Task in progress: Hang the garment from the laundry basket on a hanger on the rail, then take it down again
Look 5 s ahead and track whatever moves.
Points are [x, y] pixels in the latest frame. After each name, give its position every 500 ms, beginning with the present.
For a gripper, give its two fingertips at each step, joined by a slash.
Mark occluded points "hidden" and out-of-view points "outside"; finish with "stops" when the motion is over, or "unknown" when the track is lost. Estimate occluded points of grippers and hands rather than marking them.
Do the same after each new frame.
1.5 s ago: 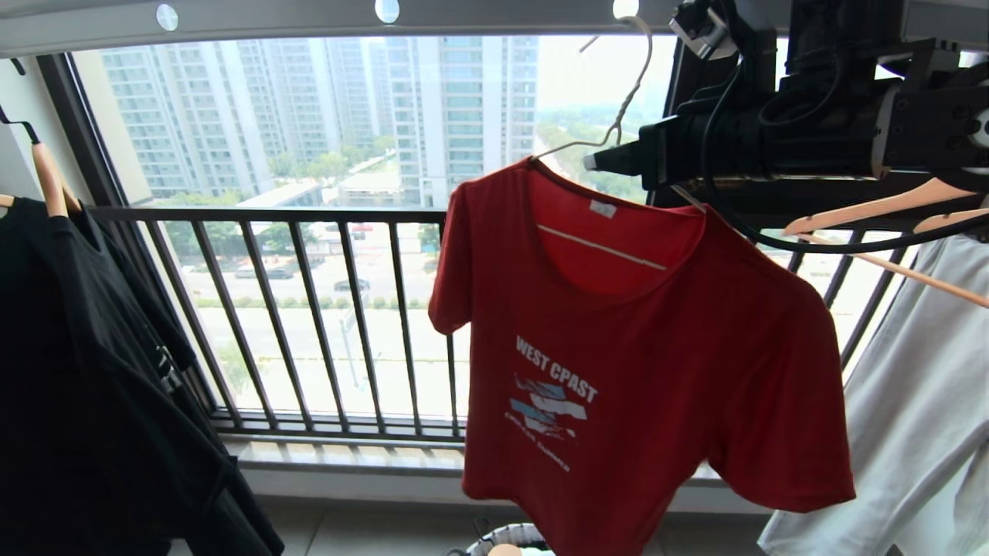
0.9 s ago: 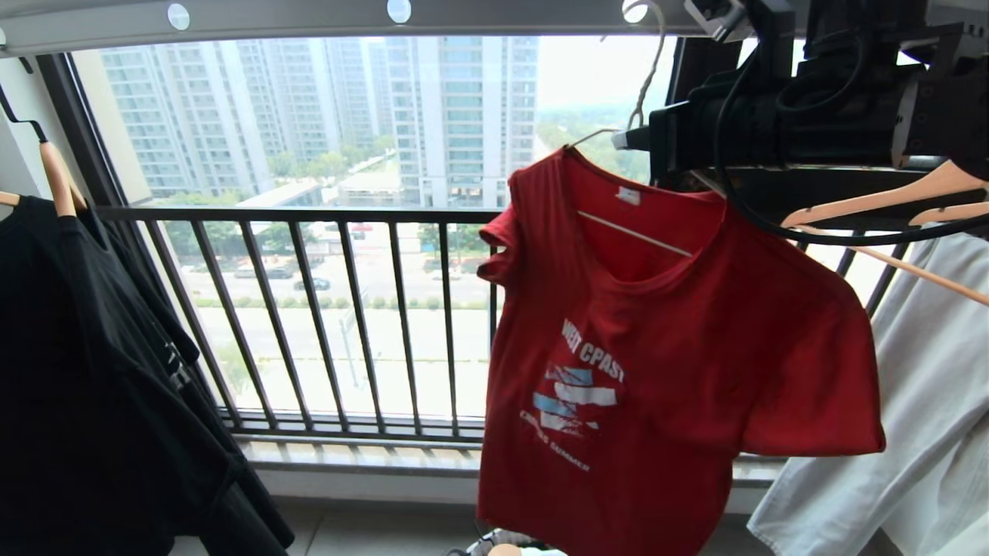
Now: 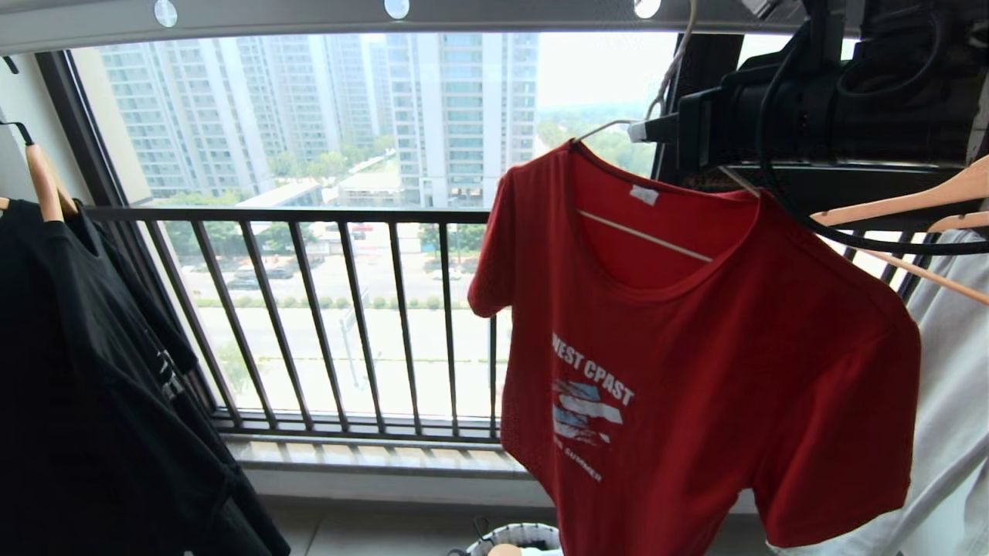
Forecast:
red T-shirt: [703, 377] [725, 394] [747, 411] [755, 435] [706, 484] [658, 503] [629, 494] [626, 494] [623, 494] [621, 488] [621, 475]
white wire hanger: [677, 179] [728, 192] [778, 206] [802, 229] [714, 294] [646, 328] [616, 329] [611, 332] [606, 335] [603, 331] [603, 320]
robot's left gripper: outside outside outside outside outside outside outside outside [29, 403]/[32, 404] [330, 308]/[333, 308] [446, 327]/[451, 327]
robot's right gripper: [635, 136]/[639, 135] [654, 108]/[658, 107] [743, 87]/[747, 86] [766, 189]/[768, 187] [689, 283]/[690, 279] [612, 281]/[613, 278] [584, 297]/[586, 294] [581, 301]/[583, 298] [580, 301]/[582, 299] [576, 276]/[578, 274] [583, 265]/[585, 263]

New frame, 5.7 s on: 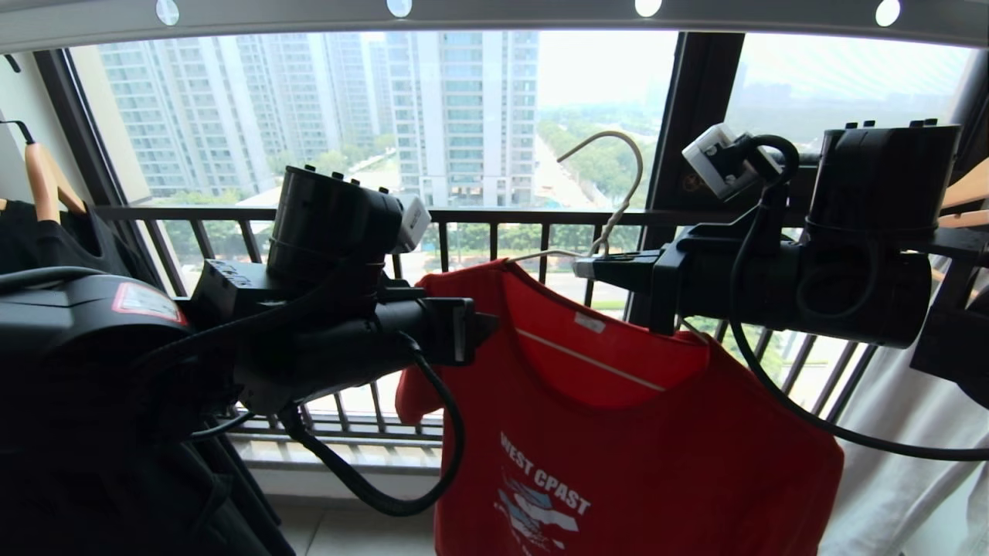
red T-shirt: [621, 457] [618, 459] [615, 460] [615, 460] [613, 460] [598, 456] [570, 434] [569, 430] [558, 429] [576, 434] [576, 434]
white wire hanger: [604, 304] [599, 309] [593, 314] [594, 312] [594, 309] [590, 309] stops
robot's left gripper: [435, 316]/[499, 317] [428, 288]/[509, 286] [404, 292]/[490, 297] [392, 291]/[480, 298] [404, 290]/[457, 294] [401, 274]/[404, 274] [368, 260]/[370, 260] [375, 256]/[377, 255] [371, 259]/[373, 258] [386, 278]/[388, 277] [383, 241]/[384, 240]

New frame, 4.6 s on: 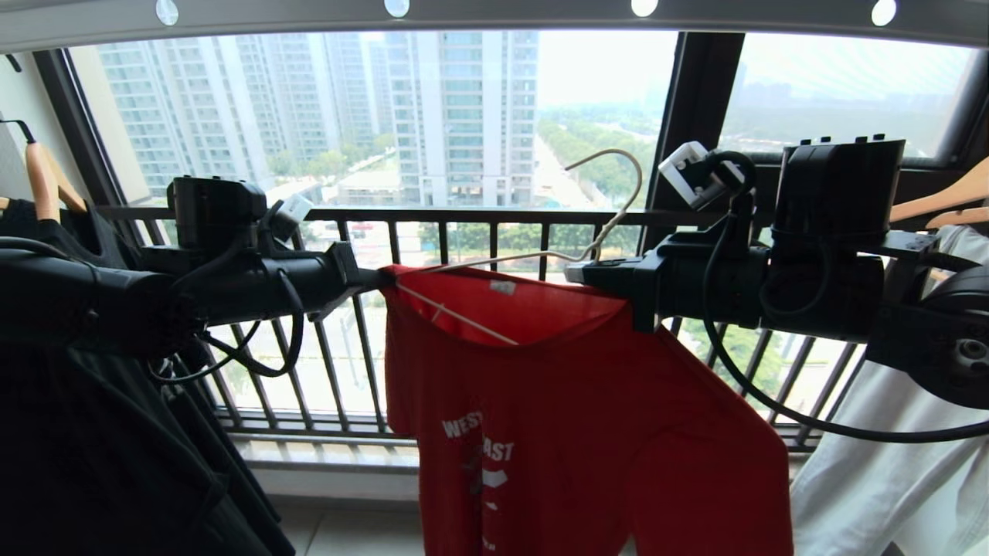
red T-shirt: [579, 436] [575, 433] [571, 431] [576, 432] [572, 440] [557, 467] [533, 496] [504, 503] stops
white wire hanger: [586, 312] [585, 312] [584, 310] [583, 295] [575, 284] [562, 284] [558, 284] [560, 281] [567, 287] stops
robot's left gripper: [388, 276]/[389, 275] [384, 243]/[385, 241] [395, 267]/[396, 266] [427, 295]/[429, 294] [432, 290]/[433, 289] [455, 313]/[457, 312] [498, 360]/[499, 359] [514, 396]/[516, 396] [516, 402]/[518, 402] [502, 405]/[505, 405] [503, 401]/[505, 401]
robot's right gripper: [574, 273]/[576, 272] [573, 276]/[575, 275] [573, 275]/[575, 274] [572, 260]/[574, 259] [567, 241]/[569, 240] [554, 241]/[556, 240] [553, 242]/[555, 242] [557, 234]/[559, 234] [560, 250]/[562, 249] stops

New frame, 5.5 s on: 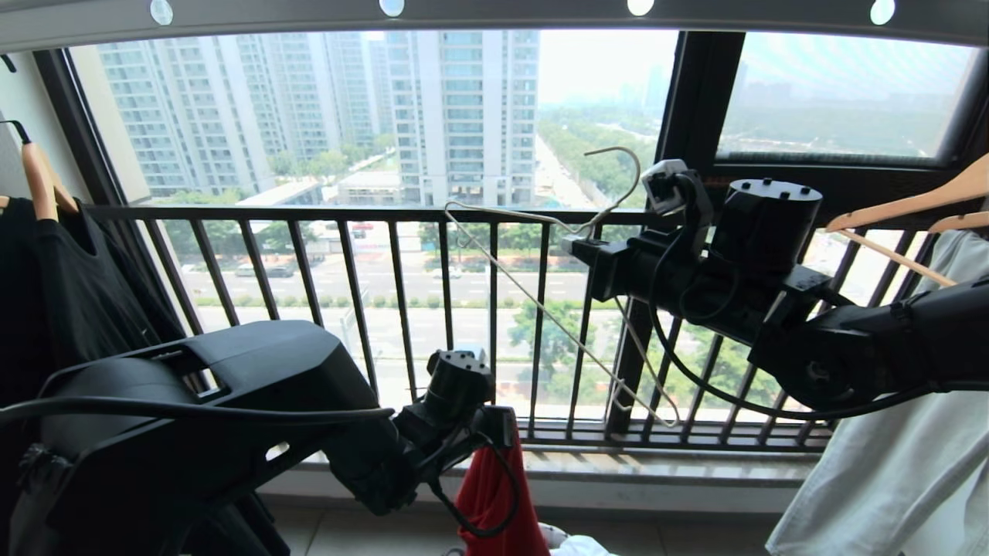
red T-shirt: [501, 510] [506, 524] [510, 539] [513, 547] stops
white wire hanger: [572, 286] [572, 288] [572, 291] [572, 297] [581, 292] [610, 257] [633, 223] [638, 199] [639, 179] [636, 178] [629, 185]
robot's left gripper: [493, 407]/[510, 408] [477, 408]/[521, 413] [465, 404]/[514, 415] [479, 404]/[481, 405] [438, 357]/[441, 358] [414, 320]/[417, 320] [397, 308]/[400, 309] [394, 309]/[397, 310] [389, 302]/[393, 303] [375, 291]/[378, 292] [363, 282]/[367, 283]
robot's right gripper: [564, 246]/[567, 245] [564, 246]/[567, 245] [564, 246]/[567, 245] [559, 265]/[561, 264] [570, 263]/[573, 261] [608, 222]/[611, 220] [629, 181]/[632, 179] [627, 156]/[631, 155] [626, 140]/[630, 138] [621, 144]/[625, 143] [613, 150]/[617, 149]

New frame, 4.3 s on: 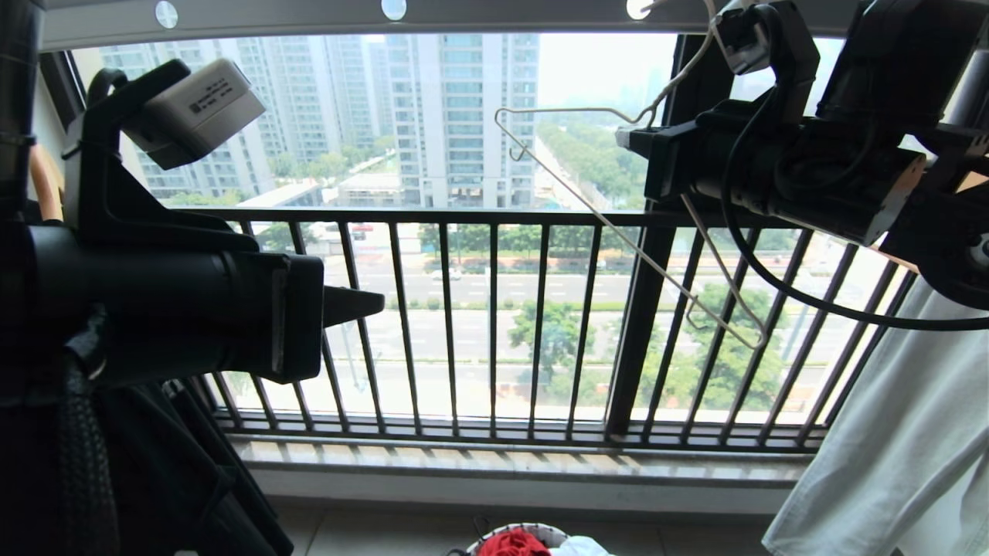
white wire hanger: [638, 176] [631, 183] [624, 189] [636, 192] [652, 195] [650, 194] [648, 194] [647, 193] [662, 197] [650, 202] [646, 206]
robot's left gripper: [379, 295]/[383, 295] [367, 285]/[371, 286] [357, 278]/[361, 278] [351, 273]/[355, 273] [348, 272]/[352, 273] [349, 277]/[353, 277] [323, 292]/[327, 293] [232, 388]/[235, 390] outside outside outside
robot's right gripper: [623, 141]/[627, 140] [615, 145]/[619, 144] [609, 162]/[612, 161] [595, 164]/[622, 152] [597, 167]/[655, 142] [687, 167]/[764, 129] [825, 203]/[858, 181] outside outside stops

